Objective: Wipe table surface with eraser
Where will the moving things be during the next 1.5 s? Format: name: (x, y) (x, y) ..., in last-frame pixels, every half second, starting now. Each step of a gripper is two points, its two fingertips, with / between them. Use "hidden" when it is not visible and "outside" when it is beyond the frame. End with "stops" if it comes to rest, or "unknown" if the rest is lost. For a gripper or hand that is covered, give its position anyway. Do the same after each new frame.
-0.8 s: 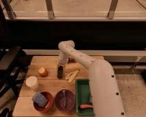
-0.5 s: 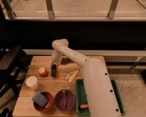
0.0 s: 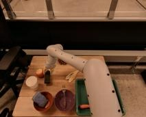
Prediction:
black eraser: (47, 77) (56, 79) (55, 75) (53, 71)
robot's right gripper: (49, 74)/(48, 74) (57, 76)/(56, 76) (65, 71)/(64, 71) (59, 67)/(58, 67)

